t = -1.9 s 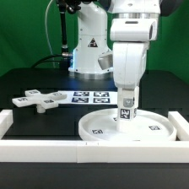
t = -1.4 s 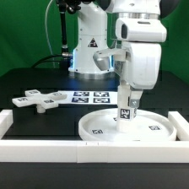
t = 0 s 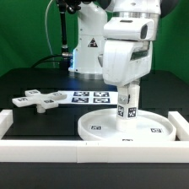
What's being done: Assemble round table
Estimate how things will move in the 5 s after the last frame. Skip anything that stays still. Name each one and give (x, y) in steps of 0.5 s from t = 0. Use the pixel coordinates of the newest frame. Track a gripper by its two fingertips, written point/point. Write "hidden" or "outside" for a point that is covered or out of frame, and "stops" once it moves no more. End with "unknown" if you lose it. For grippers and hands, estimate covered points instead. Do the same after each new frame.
gripper: (125, 103)/(131, 99) (123, 102)/(135, 99) (118, 102)/(137, 100) (117, 102)/(138, 102) (118, 101)/(137, 102) (122, 100)/(135, 102) (120, 93)/(147, 95) (116, 88)/(141, 89) (107, 87)/(136, 87) (103, 89)/(133, 88) (82, 89)/(112, 87)

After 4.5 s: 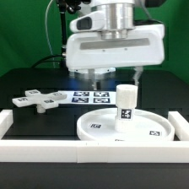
white cross-shaped table base: (40, 100) (40, 100) (40, 100) (40, 100) (40, 100) (40, 100) (40, 100) (40, 100) (40, 100) (41, 100) (45, 99)
gripper: (103, 89)/(133, 88) (82, 89)/(112, 87) (62, 87)/(91, 86) (47, 86)/(76, 86) (32, 86)/(59, 86) (28, 87)/(55, 87) (25, 92)/(51, 93) (25, 97)/(52, 97) (27, 100)/(53, 100) (29, 100)/(51, 100) (35, 100)/(53, 100)

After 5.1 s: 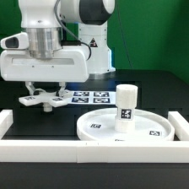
white cross-shaped table base: (47, 99) (78, 81) (88, 73) (113, 63) (122, 64) (125, 72) (126, 73) (128, 73) (127, 76) (127, 84) (126, 84)
gripper: (38, 98)/(56, 99) (71, 78)/(90, 77) (80, 69)/(101, 68) (102, 60)/(124, 58) (111, 62)/(134, 60) (111, 73)/(134, 71) (113, 73)/(136, 71) (115, 73)/(138, 71) (114, 76)/(136, 75) (114, 84)/(137, 83) (113, 84)/(136, 83)

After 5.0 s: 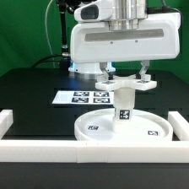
white round tabletop: (123, 128) (124, 128) (125, 128) (127, 128) stops
white cylindrical table leg: (124, 107) (124, 107) (125, 107) (127, 107) stops
gripper: (113, 84)/(136, 83) (113, 84)/(136, 83) (115, 84)/(137, 84) (121, 83)/(137, 85) (124, 83)/(134, 86) (128, 83)/(130, 86) (133, 83)/(124, 87) (135, 83)/(122, 86) (136, 70)/(121, 73) (134, 64)/(127, 64) (130, 67)/(146, 67)

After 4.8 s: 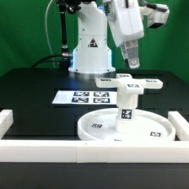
gripper: (129, 68)/(136, 68) (128, 68)/(149, 67) (123, 72)/(155, 71) (122, 73)/(156, 71) (124, 75)/(154, 72) (124, 76)/(149, 72) (123, 81)/(139, 75) (121, 85)/(137, 79) (122, 85)/(135, 80) (122, 85)/(135, 81) (118, 84)/(138, 82)

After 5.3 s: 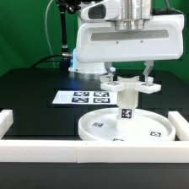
gripper: (117, 84)/(140, 83) (119, 83)/(140, 84) (121, 83)/(138, 84) (126, 83)/(134, 85) (131, 82)/(129, 85) (132, 82)/(129, 87) (133, 72)/(133, 75) (130, 71)/(149, 73) (126, 72)/(154, 72) (121, 73)/(156, 71) (120, 74)/(154, 71)

